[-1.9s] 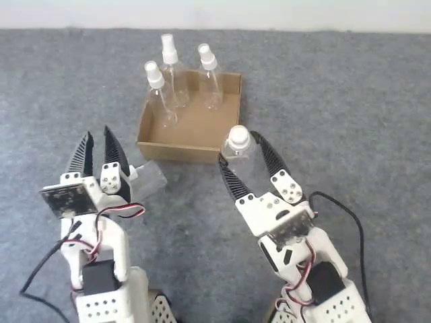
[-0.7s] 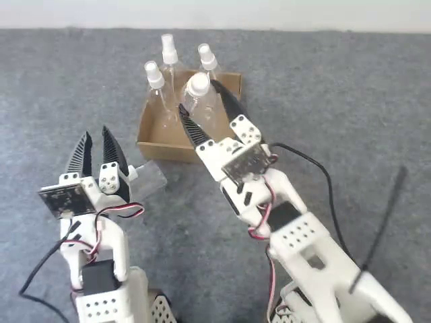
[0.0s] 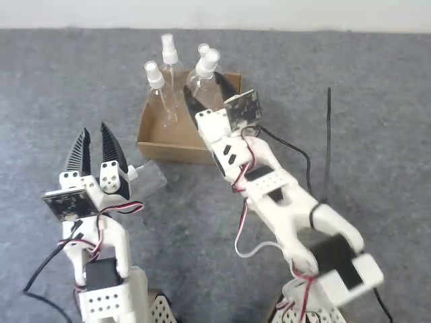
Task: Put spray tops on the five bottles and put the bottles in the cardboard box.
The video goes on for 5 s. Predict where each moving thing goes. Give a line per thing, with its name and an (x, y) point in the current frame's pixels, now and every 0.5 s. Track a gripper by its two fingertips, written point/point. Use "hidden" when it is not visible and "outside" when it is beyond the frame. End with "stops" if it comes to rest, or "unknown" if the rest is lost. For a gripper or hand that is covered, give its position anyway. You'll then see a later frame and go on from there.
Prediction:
clear bottle with white spray top: (205, 83) (209, 91) (202, 99) (200, 101) (203, 98) stops
left gripper: (85, 127)/(102, 121) (85, 127)/(102, 121) (85, 127)/(102, 121) (85, 127)/(102, 121) (85, 127)/(102, 121) (85, 127)/(102, 121) (85, 127)/(102, 121) (85, 127)/(102, 121) (84, 128)/(101, 121) (65, 138)/(82, 129) (20, 168)/(38, 152)
right gripper: (185, 85)/(215, 71) (190, 91)/(218, 78) (186, 98)/(211, 83) (185, 101)/(208, 85) (188, 99)/(214, 83) (187, 100)/(222, 81) (187, 101)/(223, 82) (189, 105)/(225, 85) (194, 109)/(232, 89) (199, 114)/(238, 95) (204, 118)/(242, 100)

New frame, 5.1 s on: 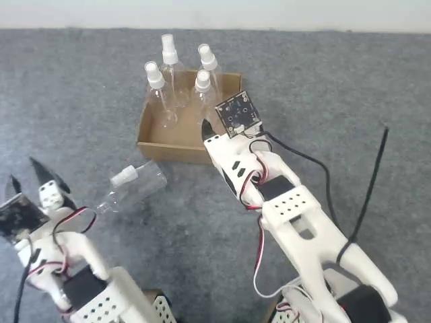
clear bottle without top: (135, 187) (135, 187) (135, 187) (135, 187) (135, 188) (133, 191) (136, 201) (145, 204) (166, 195) (206, 199) (264, 194)
left gripper: (11, 174)/(30, 157) (25, 191)/(50, 170) (23, 198)/(48, 178) (23, 199)/(47, 179) (23, 199)/(47, 179) (23, 199)/(47, 179) (23, 199)/(47, 179) (23, 199)/(47, 179) (23, 199)/(47, 179) (23, 198)/(46, 178) (22, 196)/(44, 176)
right gripper: (205, 119)/(242, 101) (190, 158)/(223, 134) (161, 198)/(161, 162) (149, 204)/(146, 167) (144, 204)/(138, 168) (143, 205)/(136, 174) (151, 209)/(145, 182) (164, 212)/(160, 185) (183, 207)/(183, 180) (224, 215)/(231, 189) (273, 212)/(290, 190)

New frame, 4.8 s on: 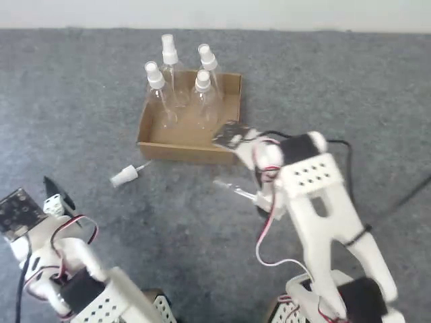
clear bottle without top: (248, 197) (298, 186) (306, 191) (300, 199) (287, 206) (298, 207) hidden hidden hidden (269, 221) (273, 223)
right gripper: (261, 216)/(276, 192) (295, 205)/(317, 184) (299, 211)/(322, 191) (291, 207)/(313, 189) (273, 207)/(297, 189) (272, 208)/(295, 190) (273, 207)/(296, 189) (272, 210)/(295, 193) (264, 217)/(289, 200) (252, 219)/(277, 202) (246, 217)/(274, 199)

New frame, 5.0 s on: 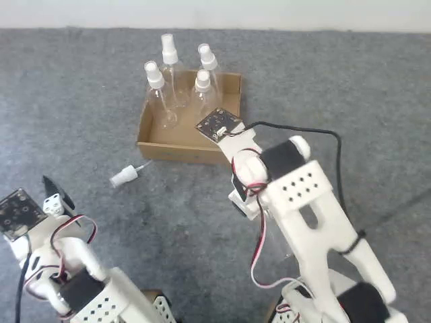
clear bottle without top: (273, 223) hidden (267, 190) (271, 190) (273, 187) (273, 182) stops
left gripper: (22, 196)/(43, 176) (22, 196)/(43, 176) (22, 196)/(43, 176) (28, 191)/(51, 173) (41, 184)/(65, 169) (65, 177)/(91, 166) (75, 170)/(103, 165) (88, 163)/(116, 163) (99, 153)/(127, 157) (108, 144)/(134, 149) (125, 166)/(147, 173)
right gripper: (246, 217)/(274, 199) (242, 205)/(271, 187) (234, 175)/(265, 159) (242, 174)/(273, 159) (248, 173)/(279, 159) stops

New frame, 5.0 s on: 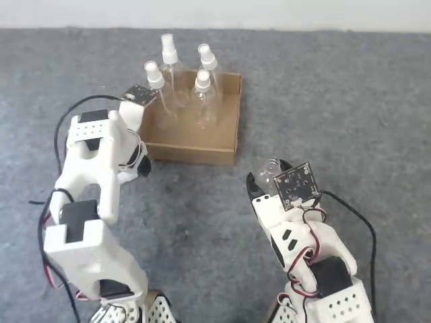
white spray top with tube: (131, 173) (126, 174) (114, 177) (96, 183) (85, 187) (79, 188) stops
left gripper: (125, 166)/(147, 173) (123, 170)/(137, 178) (111, 175)/(121, 184) (93, 183)/(102, 191) (80, 185)/(91, 194) (69, 180)/(85, 185) (61, 175)/(83, 174) (55, 176)/(79, 167) (58, 177)/(82, 164) (61, 183)/(84, 169) (58, 194)/(79, 181)

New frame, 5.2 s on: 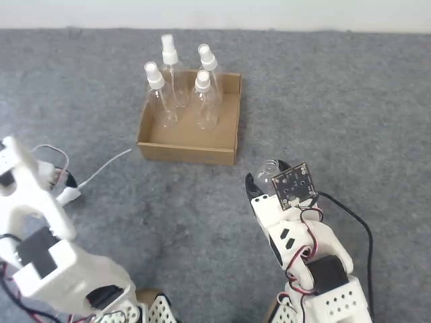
white spray top with tube: (78, 188) (82, 190) (84, 190) (83, 194) (82, 198) (81, 198) (79, 196) (78, 194) (75, 193) (73, 194) (71, 194)
left gripper: (57, 199)/(77, 186) (63, 204)/(79, 184) (64, 205)/(78, 184) (63, 205)/(76, 184) (61, 206)/(74, 185) (59, 204)/(71, 185) (58, 199)/(70, 184) (61, 194)/(72, 182) (62, 192)/(72, 182) (59, 193)/(68, 183) (57, 194)/(65, 184)

